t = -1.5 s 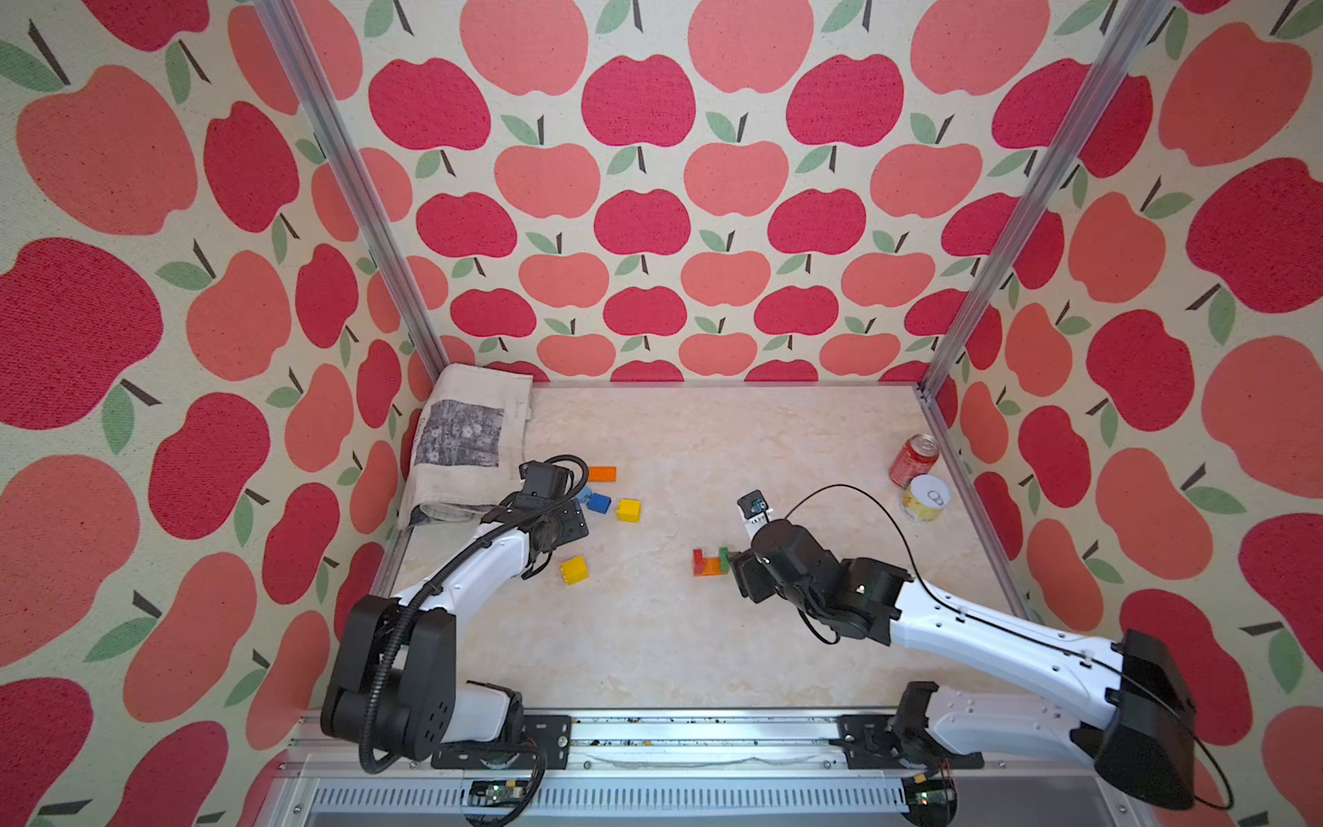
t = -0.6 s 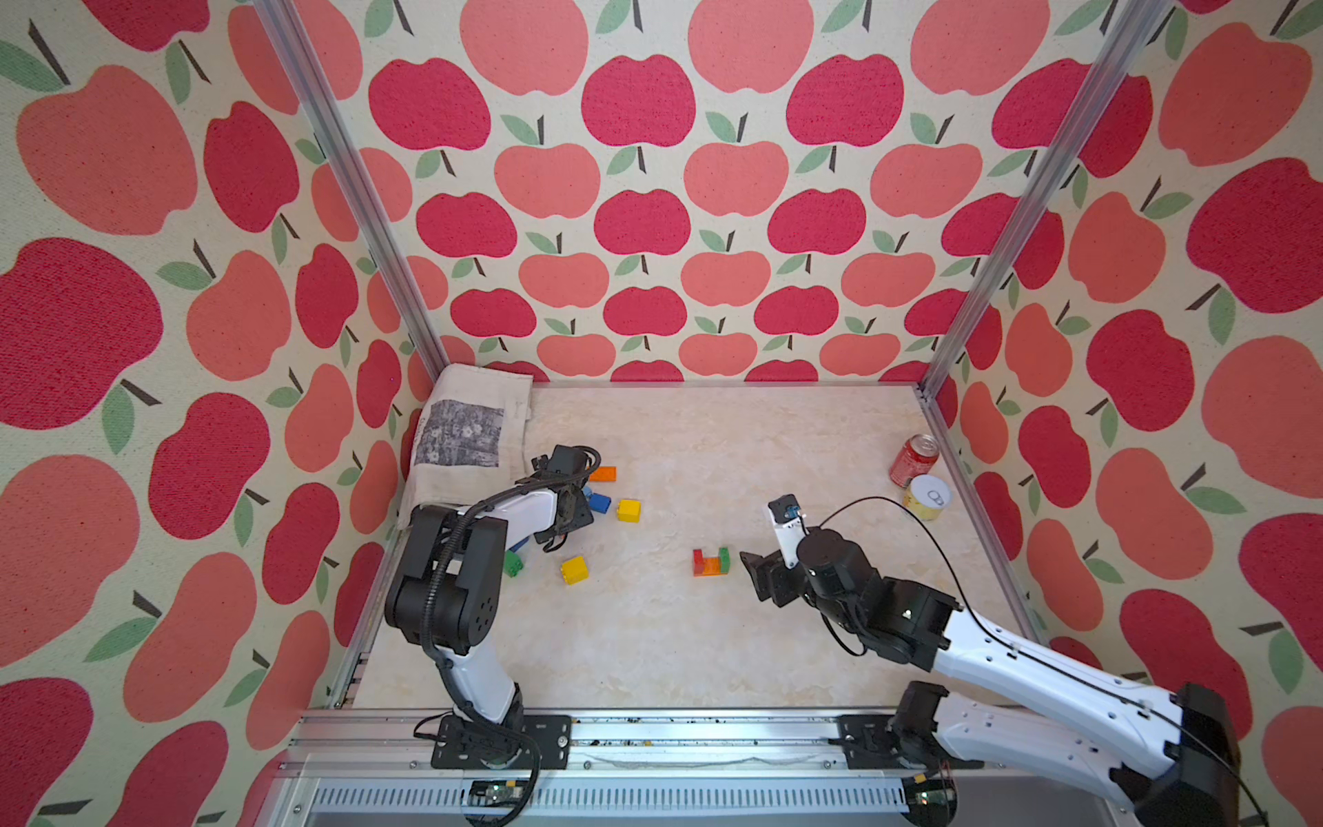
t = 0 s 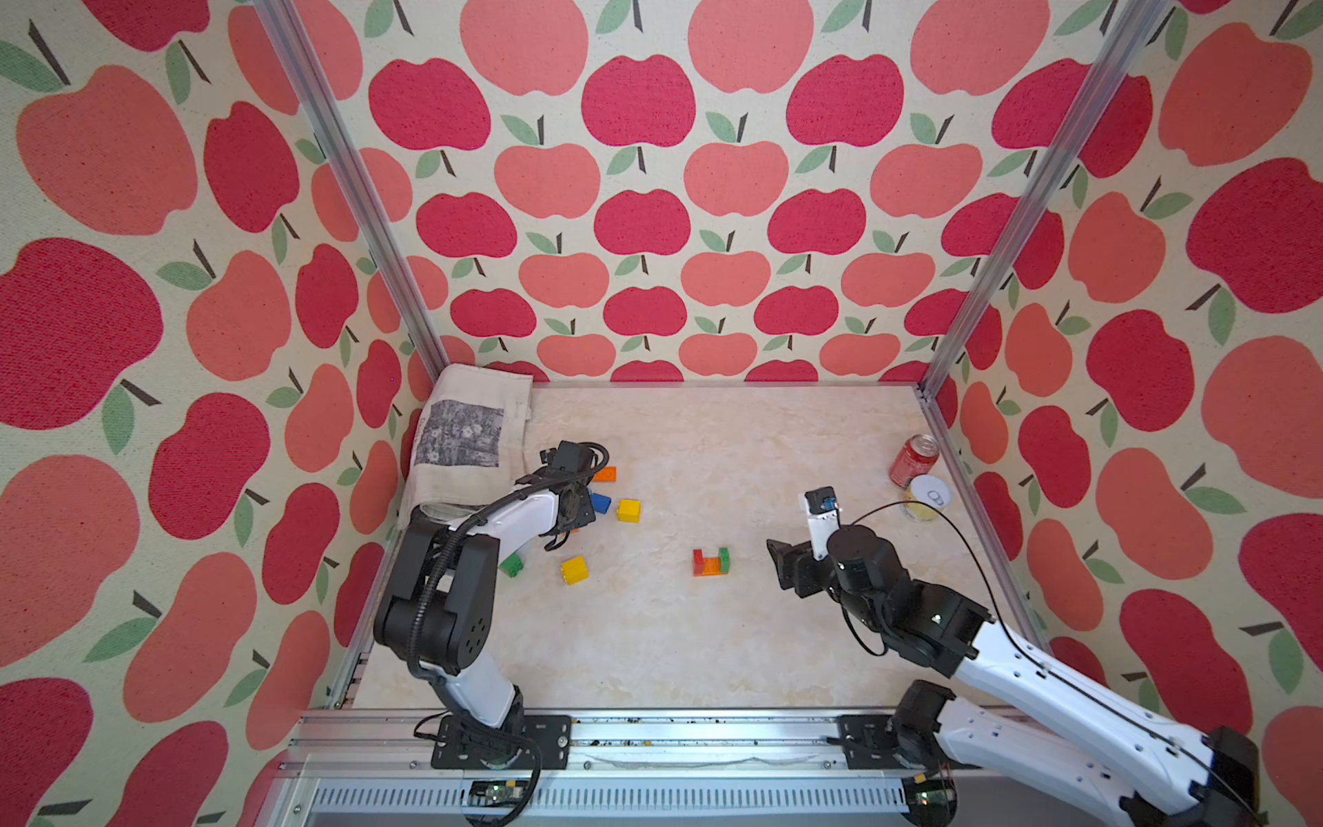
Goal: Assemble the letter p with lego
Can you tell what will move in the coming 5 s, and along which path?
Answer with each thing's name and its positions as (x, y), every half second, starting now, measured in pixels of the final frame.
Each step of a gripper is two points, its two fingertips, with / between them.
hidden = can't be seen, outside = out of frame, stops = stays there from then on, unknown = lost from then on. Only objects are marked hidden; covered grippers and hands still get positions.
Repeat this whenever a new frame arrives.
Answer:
robot's left gripper: (559, 518)/(574, 514) (677, 510)/(689, 520) (717, 536)/(721, 551) (717, 544)/(719, 559) (715, 543)/(718, 558) (714, 545)/(716, 559) (715, 546)/(717, 560) (714, 548)/(716, 563) (714, 550)/(715, 564) (719, 547)/(720, 562) (720, 533)/(726, 559)
robot's right gripper: (769, 542)/(810, 529) (809, 545)/(851, 543) (819, 549)/(860, 549) (815, 552)/(856, 552) stops

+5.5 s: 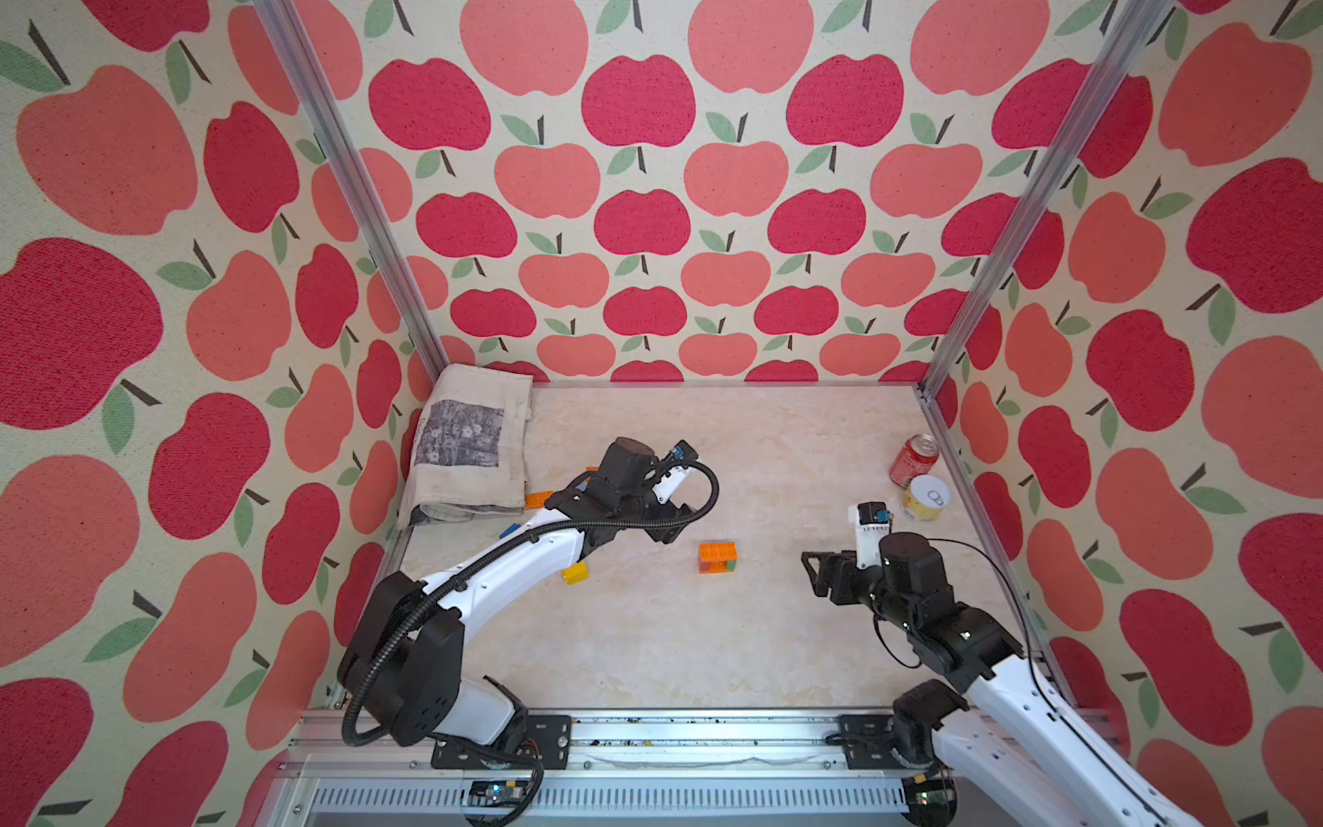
yellow lego brick: (575, 569) (575, 569) hidden hidden hidden (645, 523) (673, 552) (693, 579) (695, 589) stops
robot's left gripper: (670, 488)/(697, 515) (575, 538)/(615, 538) (573, 595)/(610, 585) (572, 577)/(601, 561) (574, 549)/(596, 537) (595, 541)/(611, 538) (673, 545)/(685, 558) (693, 575)/(702, 592) stops
robot's right gripper: (803, 556)/(841, 555) (790, 555)/(826, 553) (787, 553)/(823, 552) (784, 546)/(818, 546) (783, 547)/(817, 548) (781, 548)/(813, 550) (740, 552)/(770, 550) (700, 570)/(727, 564) (697, 579)/(721, 575) (696, 582)/(709, 580) (683, 591)/(701, 587)

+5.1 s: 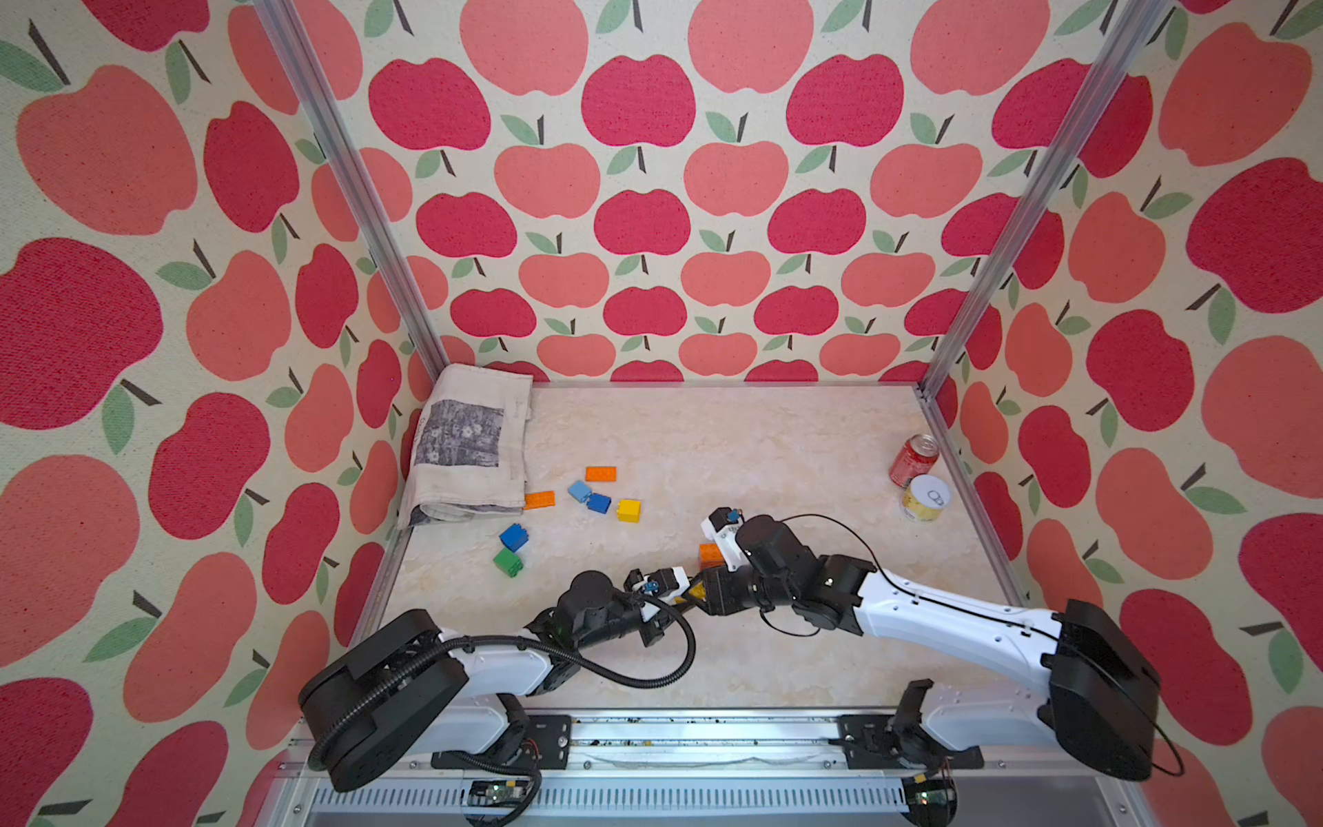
yellow lego brick: (695, 591) hidden hidden hidden hidden hidden (670, 544) (670, 544) (670, 544) (670, 544) hidden
robot's left gripper: (691, 580)/(699, 599) (675, 562)/(695, 601) (564, 525)/(606, 536) (532, 545)/(573, 542) (529, 548)/(570, 544) (525, 549)/(566, 543) (522, 549)/(562, 543) (519, 549)/(560, 543) (514, 552)/(553, 542) (516, 552)/(551, 539) (555, 558)/(588, 551)
robot's right gripper: (682, 593)/(699, 589) (685, 573)/(699, 570) (671, 532)/(688, 527) (662, 537)/(679, 533) (661, 544)/(678, 540) (643, 532)/(671, 516) (631, 519)/(643, 490) (629, 525)/(637, 497) (628, 518)/(632, 504) (627, 521)/(632, 507) (644, 535)/(650, 519)

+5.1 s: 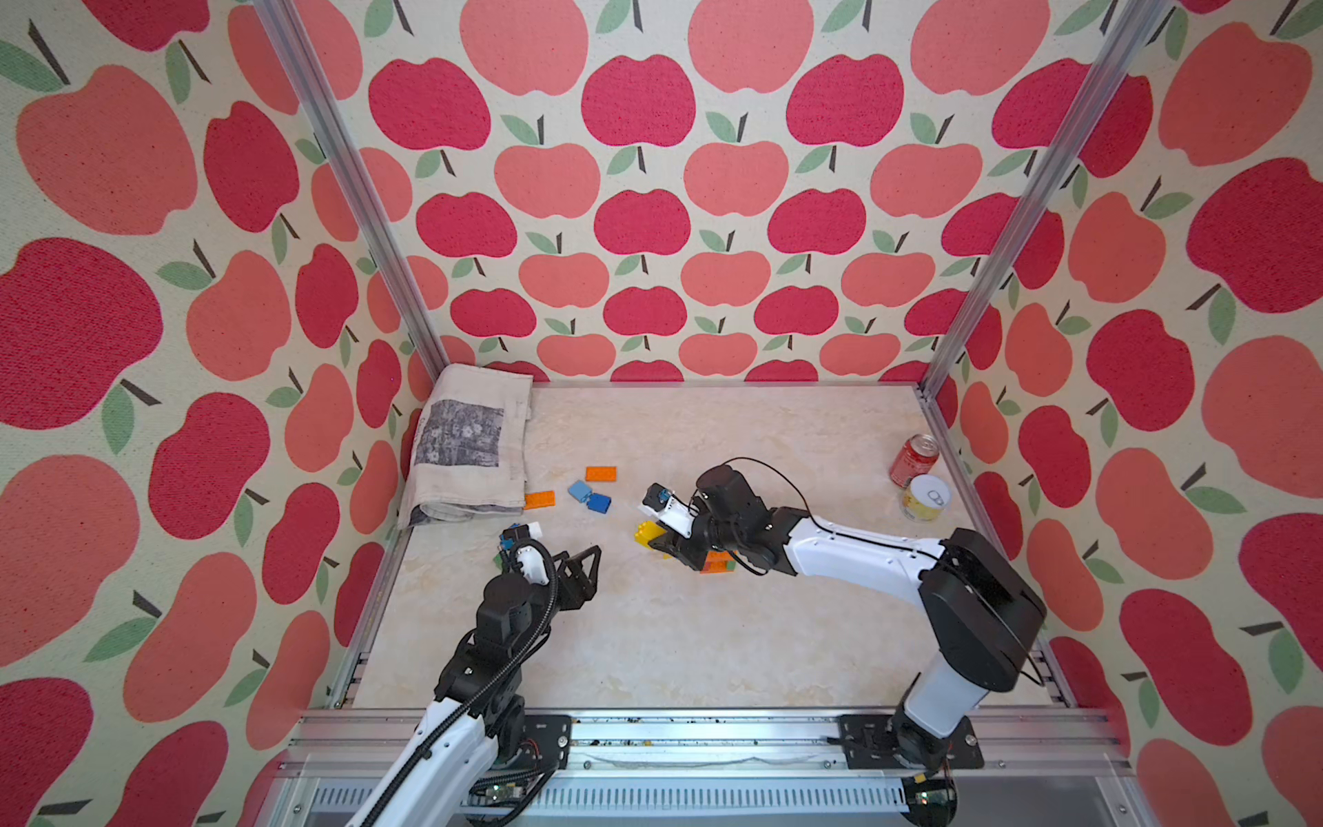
robot's left gripper: (567, 555)/(598, 550) (605, 529)/(636, 531) (623, 537)/(648, 535) (637, 544)/(651, 543) (633, 531)/(648, 529) (640, 522)/(658, 519) (654, 526)/(672, 523) stops
robot's right gripper: (651, 543)/(657, 527) (651, 547)/(658, 531) (647, 564)/(652, 546) (645, 562)/(651, 544) (657, 555)/(672, 527) (744, 555)/(775, 534) (771, 566)/(808, 546) stops

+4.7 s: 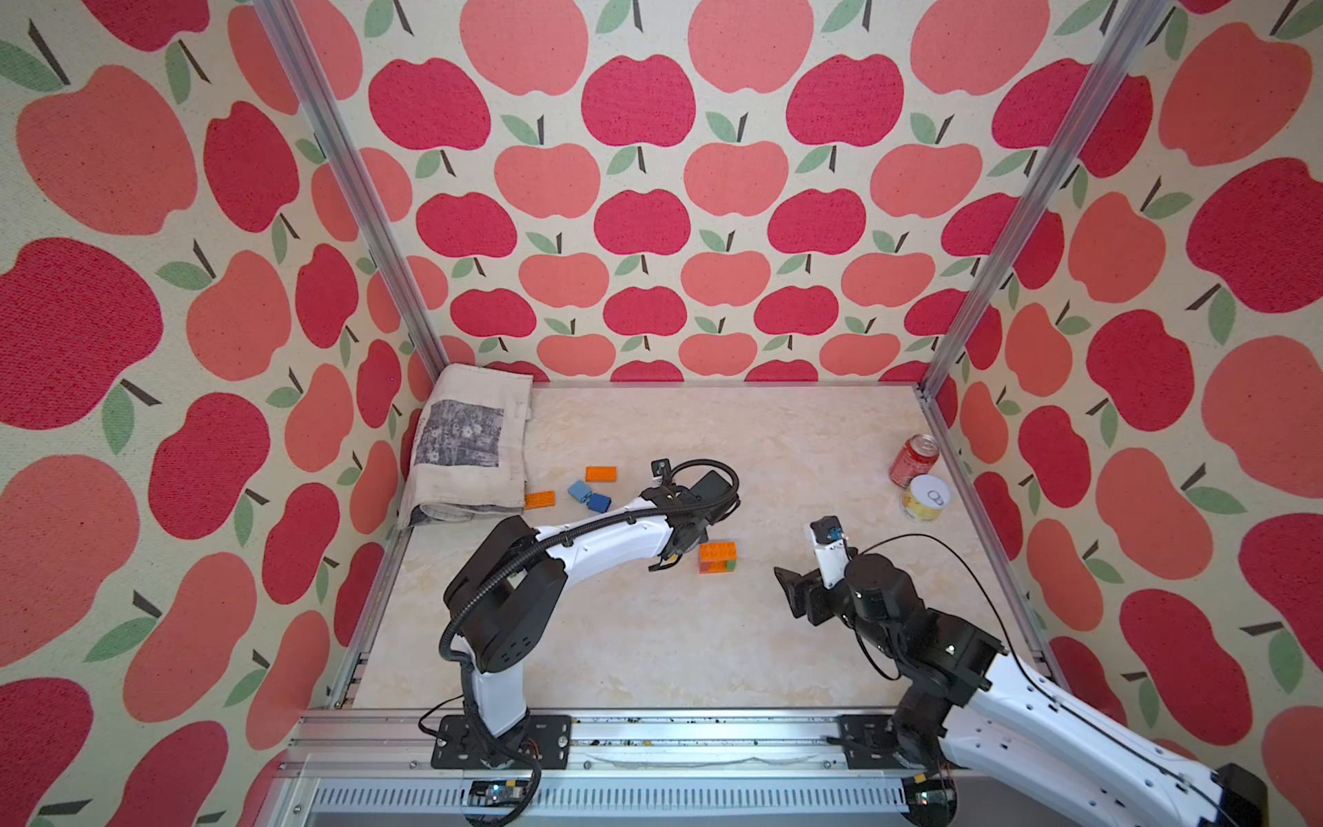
robot's left gripper: (661, 529)/(679, 526) (664, 531)/(681, 528) (663, 532)/(681, 529) (663, 529)/(681, 526) (664, 526)/(682, 524) (669, 533)/(686, 532) (663, 550)/(694, 551) (650, 531)/(686, 532) (588, 527)/(626, 525) (592, 530)/(631, 536) (601, 532)/(638, 541)
robot's right gripper: (776, 570)/(814, 551) (775, 571)/(814, 552) (775, 571)/(814, 552) (776, 570)/(815, 552) (777, 570)/(816, 551) (777, 571)/(816, 552) (776, 571)/(815, 553) (763, 572)/(798, 548) (717, 574)/(737, 534) (721, 579)/(725, 538) (717, 566)/(717, 532)

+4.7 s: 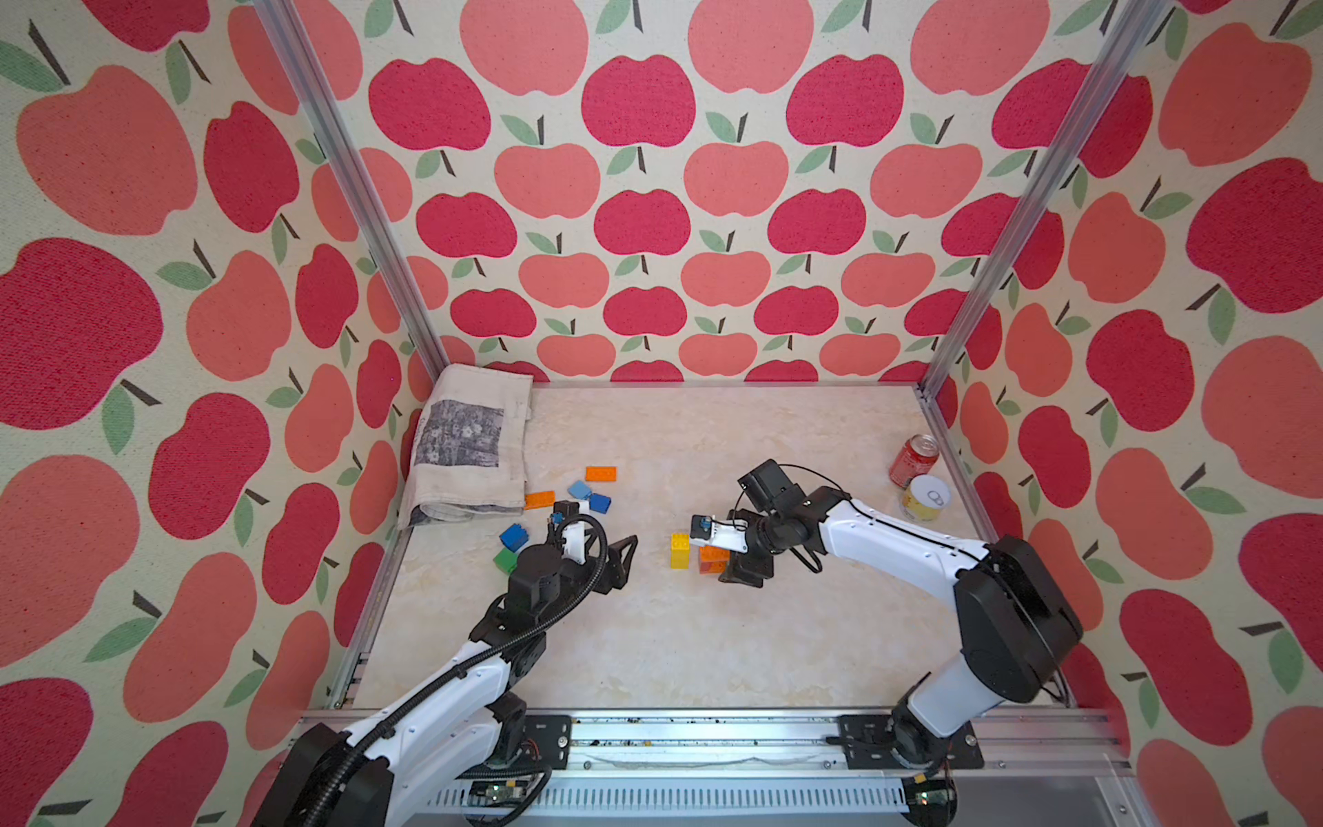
red, orange and green lego assembly: (717, 560) (717, 562) (717, 564) (717, 554) (713, 531) (698, 530) (691, 529) stops
long orange lego brick: (717, 550) (717, 552) (717, 554) (717, 544) (713, 519) (698, 519) stops
robot's right gripper: (722, 579)/(723, 539) (713, 563)/(712, 536) (714, 563)/(713, 548) (715, 554)/(714, 538) (710, 529)/(710, 513) (689, 528)/(689, 511) stops

